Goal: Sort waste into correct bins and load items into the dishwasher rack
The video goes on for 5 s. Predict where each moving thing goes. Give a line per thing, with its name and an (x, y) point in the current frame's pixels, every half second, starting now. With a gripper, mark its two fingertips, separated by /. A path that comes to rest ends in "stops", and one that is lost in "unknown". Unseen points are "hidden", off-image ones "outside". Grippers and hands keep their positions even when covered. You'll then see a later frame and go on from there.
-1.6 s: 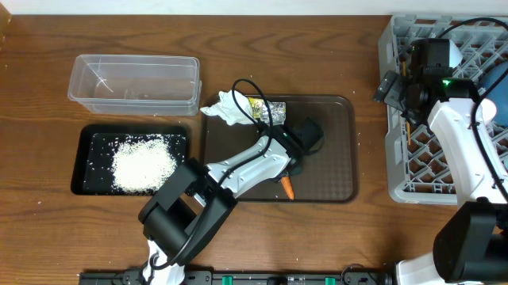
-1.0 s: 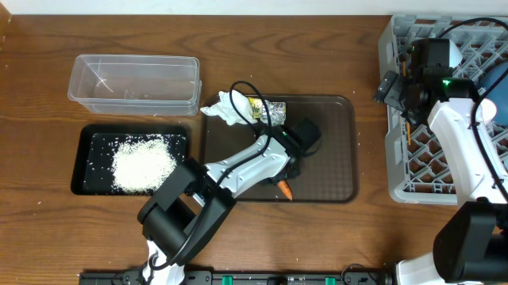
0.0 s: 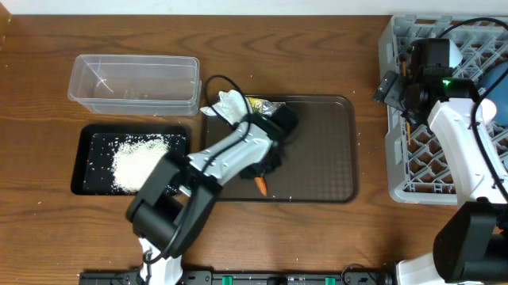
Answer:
orange carrot: (255, 172) (215, 166) (174, 160) (134, 154) (138, 158) (141, 159) stops
yellow and silver foil wrapper: (265, 111) (265, 111) (265, 111) (265, 111) (265, 111) (265, 111) (265, 111) (265, 111) (265, 111) (265, 113) (265, 123)
robot's left gripper: (258, 167)/(266, 165) (236, 144)/(243, 141) (151, 133)/(157, 126) (132, 149)/(137, 143) (135, 155)/(142, 145) (136, 158)/(144, 147) (153, 138)/(171, 122) (228, 136)/(262, 135) (244, 102)/(282, 106) (270, 101)/(304, 108) (272, 117)/(305, 113)

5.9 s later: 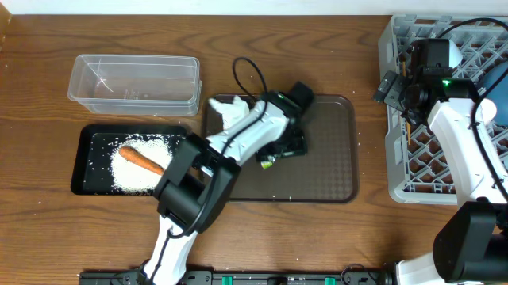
yellow and silver foil wrapper: (264, 141) (260, 137) (257, 142) (231, 141) (199, 139) (153, 142) (164, 165) (169, 171) stops
robot's left gripper: (275, 154)/(303, 149) (268, 148)/(290, 144) (276, 149)/(277, 149) (279, 131)/(280, 131) (223, 131)/(224, 131) (156, 131)/(158, 128) (141, 153)/(150, 140) (193, 117)/(218, 103) (228, 132)/(256, 125) (225, 137)/(251, 131) (236, 134)/(237, 134)

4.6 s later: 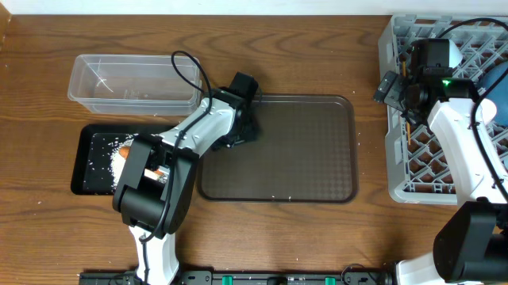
robot's left gripper: (228, 136)/(249, 131) (236, 129)/(236, 129) (181, 120)/(182, 119) (129, 153)/(139, 139) (128, 157)/(142, 136) (117, 168)/(141, 132) stops
robot's right gripper: (384, 92)/(420, 109) (384, 92)/(420, 110) (384, 92)/(420, 110) (384, 92)/(420, 110) (384, 92)/(420, 110) (384, 92)/(420, 110) (385, 92)/(422, 110) (385, 93)/(422, 111) (402, 77)/(440, 98) (397, 110)/(432, 123) (396, 141)/(434, 148)

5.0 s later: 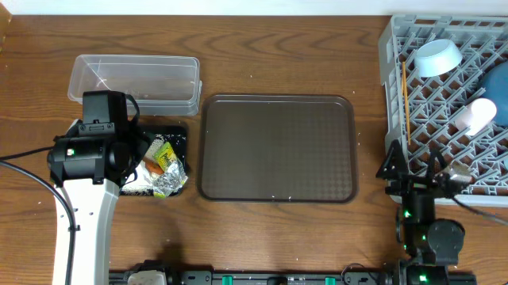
robot's left gripper: (117, 168)/(141, 131) (117, 168)/(141, 131) (117, 168)/(141, 131) (117, 168)/(141, 131) (110, 173)/(135, 135) (106, 162)/(141, 138) (128, 162)/(163, 152) (135, 163)/(172, 156) stops
robot's right gripper: (396, 141)/(434, 148) (386, 158)/(427, 165) stops

